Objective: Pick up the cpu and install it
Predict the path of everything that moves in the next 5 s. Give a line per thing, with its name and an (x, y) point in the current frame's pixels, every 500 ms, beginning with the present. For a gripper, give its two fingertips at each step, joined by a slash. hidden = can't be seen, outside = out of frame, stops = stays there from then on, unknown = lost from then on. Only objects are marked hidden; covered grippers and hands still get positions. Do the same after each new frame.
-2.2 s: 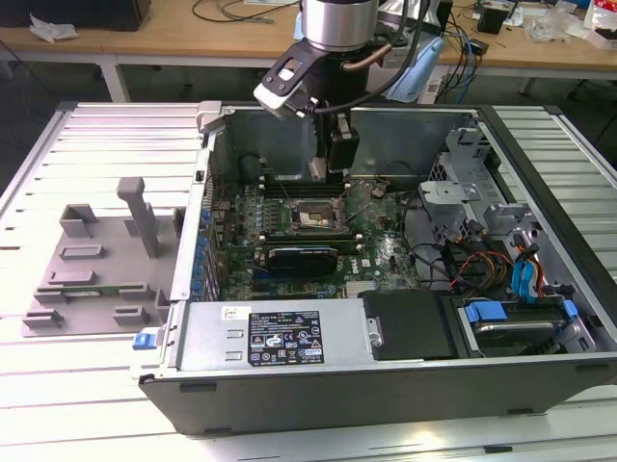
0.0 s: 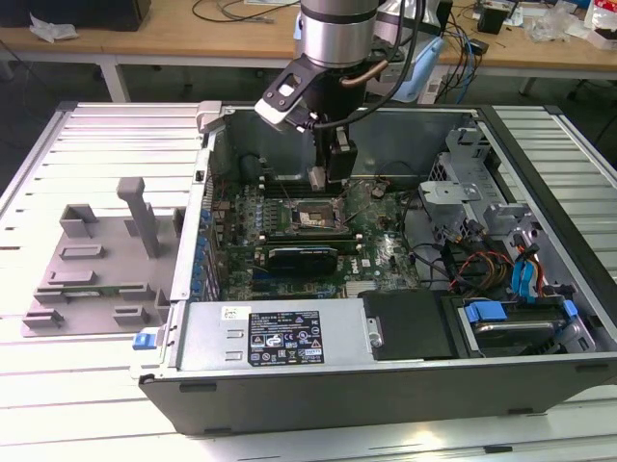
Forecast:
silver square CPU chip: (324, 178) (323, 182) (323, 185) (322, 188) (322, 191) (321, 194) (321, 197) (321, 200) (320, 203) (319, 206) (317, 209)
gripper: (331, 193)/(324, 172) (331, 194)/(323, 174) (330, 200)/(323, 180) (330, 204)/(322, 183) (329, 206)/(322, 186) (329, 209)/(322, 188) (329, 212)/(321, 191) (328, 216)/(321, 195) (327, 215)/(320, 195) (324, 219)/(320, 199) (322, 221)/(318, 201)

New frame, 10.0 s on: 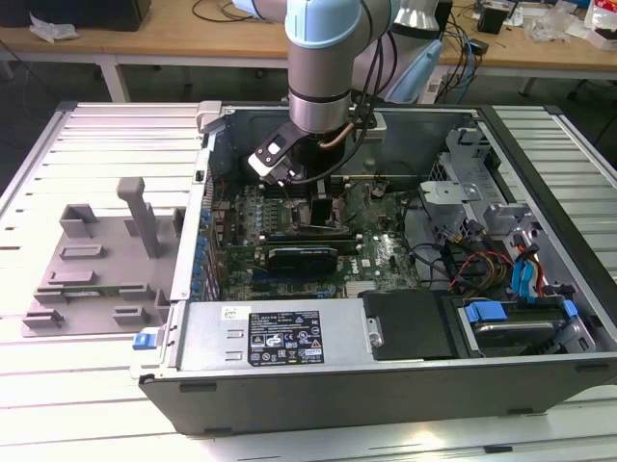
gripper: (317, 227)/(314, 204) (317, 226)/(314, 204) (317, 225)/(314, 206) (317, 226)/(314, 204) (317, 226)/(314, 203) (317, 225)/(314, 203) (317, 223)/(315, 200) (317, 220)/(315, 204) (316, 212)/(316, 212) stops

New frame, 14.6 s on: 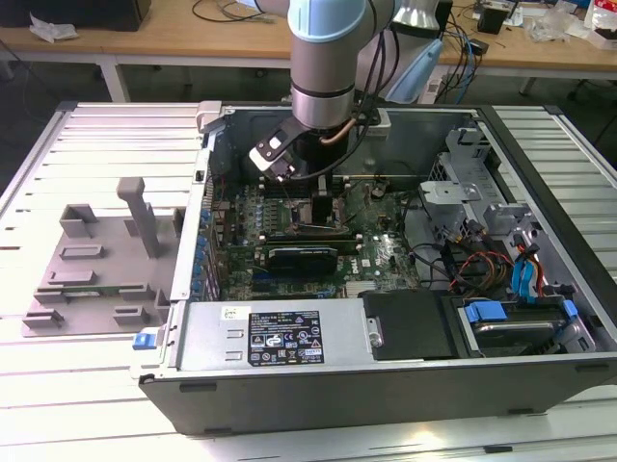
gripper: (319, 223)/(317, 201) (319, 221)/(317, 198) (318, 216)/(318, 206) (318, 211)/(318, 211) (317, 212)/(317, 212) (317, 214)/(317, 214) (317, 215)/(317, 215) (317, 215)/(317, 215) (317, 213)/(317, 213) (318, 204)/(318, 204) (318, 198)/(318, 198)

